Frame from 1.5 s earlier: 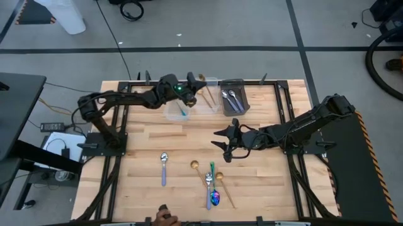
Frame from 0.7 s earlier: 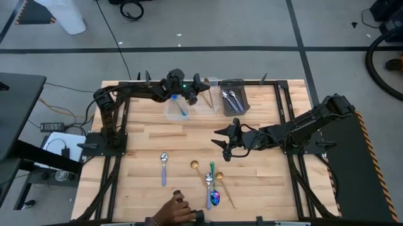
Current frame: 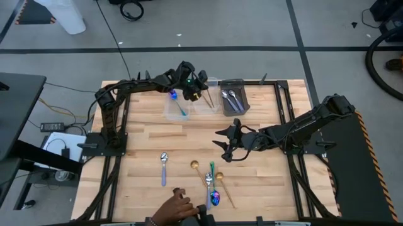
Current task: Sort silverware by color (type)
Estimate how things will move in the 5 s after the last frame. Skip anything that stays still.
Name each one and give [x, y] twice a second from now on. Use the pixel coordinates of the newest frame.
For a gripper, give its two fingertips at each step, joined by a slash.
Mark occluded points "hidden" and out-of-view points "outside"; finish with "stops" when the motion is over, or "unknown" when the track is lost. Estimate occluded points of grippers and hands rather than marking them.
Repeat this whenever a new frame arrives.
robot's left gripper: [208, 88]/[208, 88] [208, 86]/[207, 87] [209, 91]/[208, 91] [206, 93]/[206, 93] [205, 92]/[205, 93] [207, 90]/[204, 93] [208, 83]/[206, 87] [212, 83]/[210, 86] [206, 90]/[205, 94] [204, 107]/[204, 111] [194, 128]/[193, 132]
robot's right gripper: [213, 141]/[215, 133] [213, 139]/[216, 131] [219, 135]/[222, 127] [220, 134]/[223, 126] [220, 134]/[223, 126] [220, 135]/[223, 127] [220, 135]/[223, 127] [220, 135]/[223, 127] [225, 140]/[227, 132] [226, 142]/[228, 136] [221, 152]/[223, 146]

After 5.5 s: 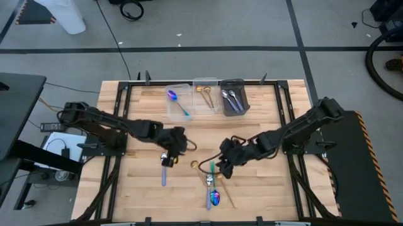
gold spoon: [225, 188] [225, 188] [225, 188] [225, 188] [225, 188] [224, 188] [225, 186] [227, 173] [224, 155] [223, 139] [220, 127]
robot's left gripper: [186, 151]/[185, 155] [177, 167]/[176, 171] [174, 172]/[173, 177] [173, 171]/[172, 176] [173, 169]/[172, 173] [173, 169]/[172, 173] [171, 172]/[170, 176] [175, 169]/[174, 174] [181, 158]/[180, 163] [181, 158]/[179, 163] [183, 162]/[181, 167]
robot's right gripper: [216, 165]/[219, 159] [220, 178]/[224, 173] [220, 184]/[225, 179] [221, 184]/[225, 179] [221, 187]/[226, 181] [224, 186]/[226, 184] [227, 182]/[227, 181] [227, 167]/[228, 166] [222, 149]/[223, 148] [221, 135]/[222, 135] [219, 124]/[219, 124]

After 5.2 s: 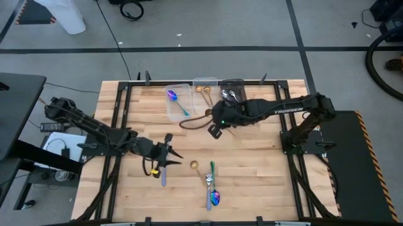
gold spoon: [219, 122] [216, 109] [215, 103] [213, 94] [209, 84] [204, 84] [203, 89] [205, 94] stops
robot's left gripper: [183, 159]/[181, 164] [183, 158]/[181, 162] [183, 158]/[181, 162] [181, 158]/[179, 162] [174, 153]/[172, 157] stops
robot's right gripper: [215, 120]/[216, 119] [212, 107]/[212, 107] [210, 101]/[210, 101] [212, 92]/[213, 92] [205, 78]/[205, 78] [198, 81]/[198, 81] [198, 86]/[198, 85] [204, 89]/[204, 89] stops

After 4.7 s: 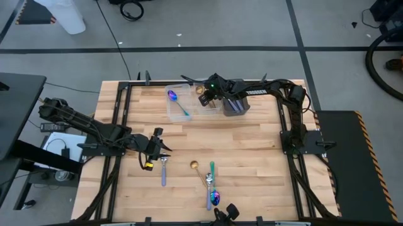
robot's left gripper: [172, 151]/[171, 155] [172, 151]/[171, 155] [172, 151]/[171, 155] [170, 151]/[169, 155] [168, 154]/[168, 158] [167, 159]/[165, 164] [166, 161]/[165, 165] [168, 168]/[167, 172] [168, 171]/[166, 175] [171, 173]/[169, 177] [178, 170]/[176, 174]
robot's right gripper: [204, 94]/[207, 92] [204, 88]/[207, 86] [202, 93]/[204, 91] [197, 115]/[199, 112] [197, 134]/[199, 130] [201, 146]/[202, 141] [204, 149]/[206, 145] [206, 150]/[208, 146] [209, 150]/[211, 146] stops

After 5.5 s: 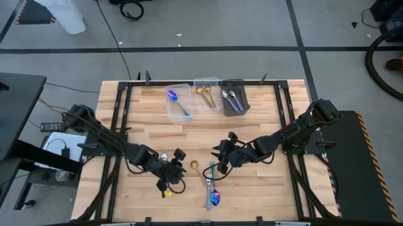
robot's left gripper: [186, 172]/[184, 176] [193, 174]/[190, 177] [198, 170]/[195, 174] [199, 174]/[196, 177] [198, 173]/[195, 176] [197, 171]/[194, 174] [176, 171]/[172, 174] [163, 168]/[160, 170] [164, 167]/[160, 168] [164, 172]/[160, 173] [162, 171]/[158, 172]
robot's right gripper: [211, 153]/[213, 149] [217, 155]/[219, 151] [223, 156]/[225, 152] [225, 156]/[227, 152] [224, 156]/[226, 153] stops

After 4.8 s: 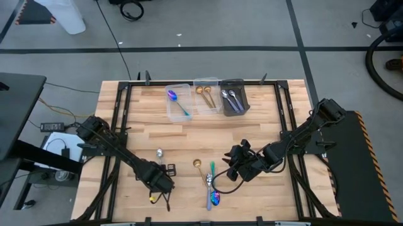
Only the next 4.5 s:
silver spoon with lavender handle: [161, 164] [161, 164] [164, 163] [172, 155] [187, 146] [197, 135] [205, 122] [207, 117] [211, 111] [217, 103]
robot's left gripper: [162, 172]/[158, 172] [162, 173]/[159, 173] [165, 170]/[162, 171] [173, 165]/[171, 165] [190, 154]/[188, 155] [200, 141]/[199, 141] [209, 129]/[208, 130] [210, 121]/[208, 122] [214, 118]/[213, 120] [219, 110]/[218, 111]
robot's right gripper: [223, 159]/[225, 155] [223, 159]/[225, 155] [223, 159]/[225, 155] [222, 159]/[224, 155] [222, 159]/[224, 155] [225, 161]/[226, 157] [236, 160]/[238, 156] [235, 158]/[238, 155] [235, 156]/[237, 153] [234, 154]/[237, 150]

